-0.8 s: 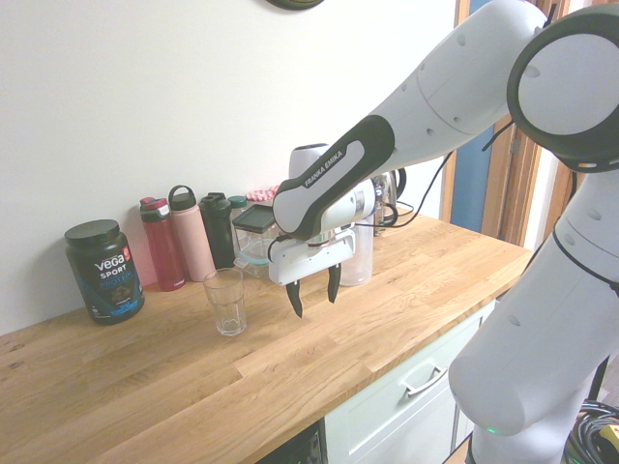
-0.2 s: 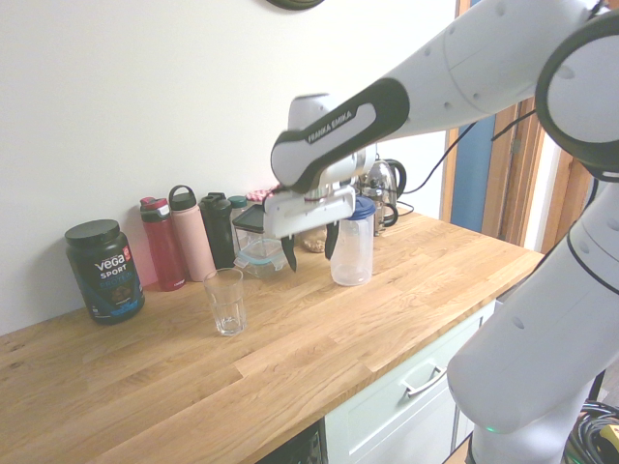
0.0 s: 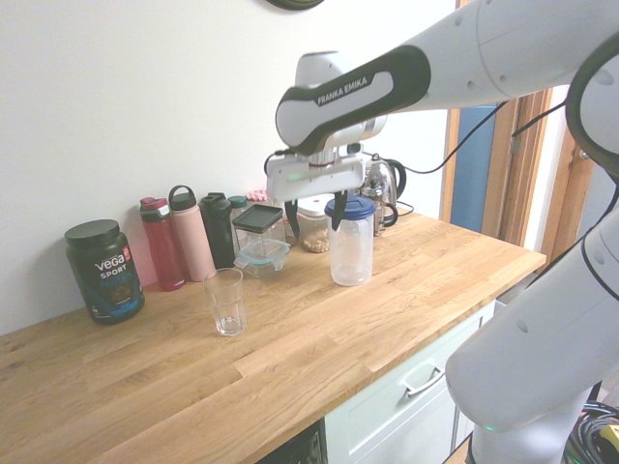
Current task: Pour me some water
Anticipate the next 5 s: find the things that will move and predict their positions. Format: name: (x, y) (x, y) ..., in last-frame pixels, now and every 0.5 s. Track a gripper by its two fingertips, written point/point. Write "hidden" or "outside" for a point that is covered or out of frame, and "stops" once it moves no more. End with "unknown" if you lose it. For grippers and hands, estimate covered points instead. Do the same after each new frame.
clear pitcher with blue lid: (350, 241) (350, 241) (350, 241) (350, 241) (350, 241) (350, 241) (351, 238) (355, 225) (335, 224) (300, 238) (284, 250)
robot gripper with black fingers: (298, 239)/(335, 230) (329, 209)/(367, 206) (344, 234)/(378, 229) (349, 248)/(380, 241) (345, 248)/(373, 241) (349, 246)/(369, 240) (355, 241)/(367, 237) (367, 223)/(375, 220) (355, 215)/(360, 212) (322, 220)/(326, 217) (301, 229)/(305, 225)

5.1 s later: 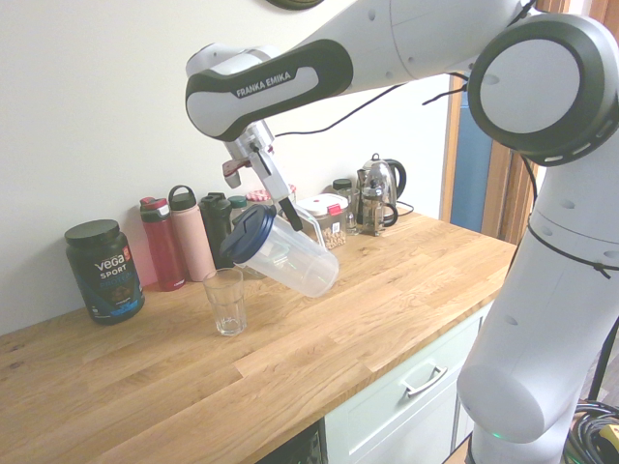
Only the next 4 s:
clear pitcher with blue lid: (281, 252) (283, 248) (283, 250) (293, 214) (301, 207) (336, 214) (341, 222) (341, 231) (342, 238)
robot gripper with black fingers: (297, 231)/(301, 227) (292, 226)/(296, 222) (289, 229)/(293, 224) (309, 190)/(313, 186) (319, 188)/(324, 184) (355, 201)/(361, 198) (355, 221)/(362, 219) (353, 234)/(362, 231) (353, 242)/(361, 239)

